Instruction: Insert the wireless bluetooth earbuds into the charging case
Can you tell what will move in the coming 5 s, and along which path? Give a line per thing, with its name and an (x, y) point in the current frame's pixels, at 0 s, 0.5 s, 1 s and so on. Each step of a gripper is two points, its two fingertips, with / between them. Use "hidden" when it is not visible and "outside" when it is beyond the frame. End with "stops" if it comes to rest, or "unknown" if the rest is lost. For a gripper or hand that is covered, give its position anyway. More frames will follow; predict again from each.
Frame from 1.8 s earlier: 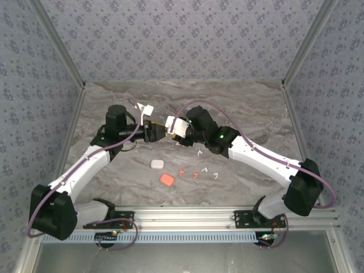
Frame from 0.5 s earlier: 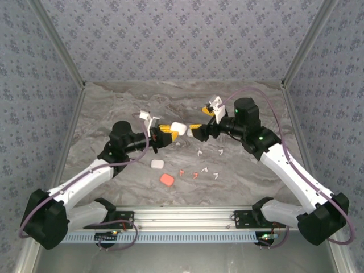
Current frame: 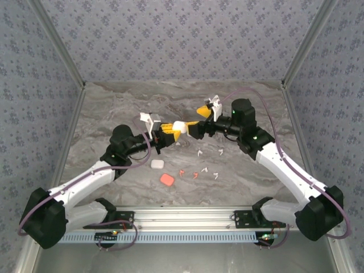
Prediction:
white earbud: (200, 153) (200, 153) (200, 153) (200, 153) (200, 153) (200, 153) (200, 151) (200, 150) (199, 144) (193, 126) (183, 128)
robot's left gripper: (178, 128)/(179, 131) (177, 127)/(179, 130) (178, 129)/(180, 132) (174, 130)/(175, 133) (171, 131)/(173, 134) (171, 131)/(173, 134) (171, 132)/(173, 134) (171, 132)/(173, 134) (173, 131)/(175, 134) (178, 134)/(179, 136) (178, 135)/(180, 137)
robot's right gripper: (186, 124)/(197, 112) (185, 122)/(196, 111) (188, 116)/(200, 106) (202, 120)/(214, 115) (197, 145)/(206, 143) (195, 150)/(202, 148) (195, 153)/(201, 151) (199, 154)/(202, 153) (201, 138)/(203, 137) (192, 126)/(195, 124) (184, 125)/(187, 122)

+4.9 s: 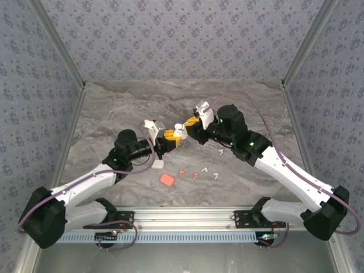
white charging case: (180, 131) (180, 131) (181, 131) (181, 131) (181, 130) (180, 129) (180, 130) (180, 130) (183, 127) (188, 125) (190, 124)
white earbud: (221, 152) (221, 152) (221, 152) (221, 152) (221, 152) (221, 152) (221, 152) (220, 151) hidden (197, 119) (196, 121)
robot's left gripper: (178, 134)/(180, 137) (178, 135)/(180, 137) (179, 134)/(181, 137) (179, 134)/(181, 137) (179, 133)/(181, 136) (178, 132)/(180, 135) (178, 132)/(179, 135) (177, 132)/(179, 135) (179, 132)/(181, 134) (187, 126)/(188, 128) (188, 128)/(190, 130)
robot's right gripper: (185, 125)/(188, 122) (182, 127)/(185, 124) (179, 130)/(182, 127) (184, 122)/(192, 114) (212, 126)/(223, 125) (218, 145)/(226, 145) (219, 150)/(224, 150) (217, 149)/(221, 149) (212, 125)/(216, 124) (200, 117)/(203, 114) (194, 118)/(197, 115)

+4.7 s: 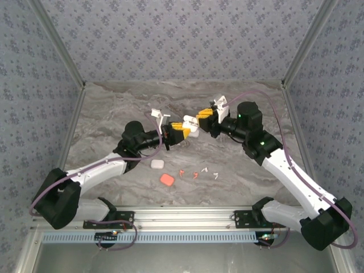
white earbud: (197, 119) (196, 122) (194, 124) (193, 126) (194, 127) (195, 127) hidden hidden hidden hidden hidden
robot's right gripper: (197, 117)/(199, 114) (194, 119)/(197, 116) (193, 122)/(196, 119) (191, 121)/(197, 114) (196, 112)/(205, 103) (195, 117)/(207, 108) (189, 126)/(198, 118) (189, 127)/(197, 119) (191, 128)/(200, 119) (195, 124)/(204, 118) (197, 123)/(204, 118)

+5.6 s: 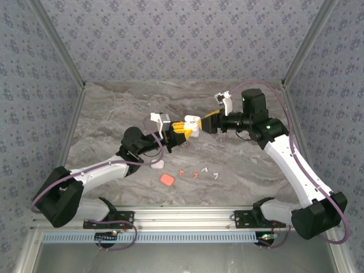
white charging case: (192, 124) (191, 125) (191, 126) (191, 126) (191, 131) (191, 140) (190, 147) (190, 147) hidden hidden hidden
robot's left gripper: (190, 127)/(191, 130) (190, 127)/(191, 130) (190, 127)/(191, 130) (190, 127)/(191, 130) (185, 130)/(186, 132) (188, 148)/(190, 148) (184, 147)/(191, 147) (165, 126)/(176, 127) (125, 132)/(138, 126) (116, 138)/(130, 130) (116, 138)/(129, 130)
robot's right gripper: (198, 122)/(206, 118) (197, 121)/(204, 117) (190, 127)/(196, 123) (194, 126)/(201, 120) (214, 118)/(231, 115) (219, 118)/(237, 119) (220, 120)/(238, 121) (199, 139)/(216, 135) (168, 159)/(180, 147) (159, 169)/(167, 155) (160, 167)/(164, 160)

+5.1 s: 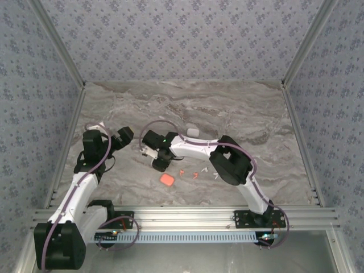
white charging case: (158, 164) (173, 130) (179, 127) (182, 127) (184, 127) (187, 129) (188, 130) (183, 131) (174, 130) stops
robot's left gripper: (116, 138)/(130, 130) (136, 125)/(146, 121) (169, 124)/(174, 126) (178, 126)/(180, 126) (181, 126)/(182, 127) (186, 130)/(188, 132) (187, 132)/(188, 134) (183, 133)/(184, 135) (171, 132)/(173, 135) stops
robot's right gripper: (160, 166)/(164, 159) (176, 137)/(181, 130) (180, 132)/(186, 125) (179, 131)/(185, 123) (190, 133)/(202, 121) (191, 127)/(200, 119) (192, 122)/(202, 116) (200, 122)/(210, 116) (201, 155)/(208, 153) (203, 169)/(210, 167) (205, 169)/(208, 168)

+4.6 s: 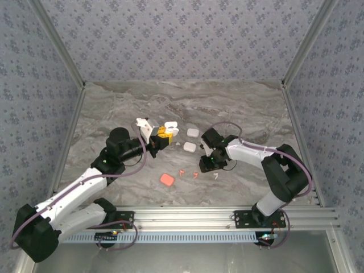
white charging case: (171, 129) (173, 130) (174, 131) (177, 134) (179, 137) (181, 140) (181, 138) (177, 132) stops
white earbud: hidden hidden hidden hidden hidden (178, 140) (178, 139) (174, 133) stops
robot's left gripper: (170, 131)/(172, 134) (170, 131)/(172, 134) (172, 133)/(174, 136) (179, 141)/(180, 144) (180, 141)/(181, 144) (180, 142)/(182, 145) (180, 140)/(182, 143) (175, 133)/(177, 137) stops
robot's right gripper: (203, 170)/(210, 168) (205, 169)/(208, 168) (203, 143)/(206, 141) (189, 131)/(192, 128) (183, 137)/(185, 133) (179, 140)/(182, 135) (188, 129)/(195, 120) (211, 147)/(220, 145) (214, 170)/(222, 170) (212, 173)/(218, 172) (214, 173)/(217, 172)

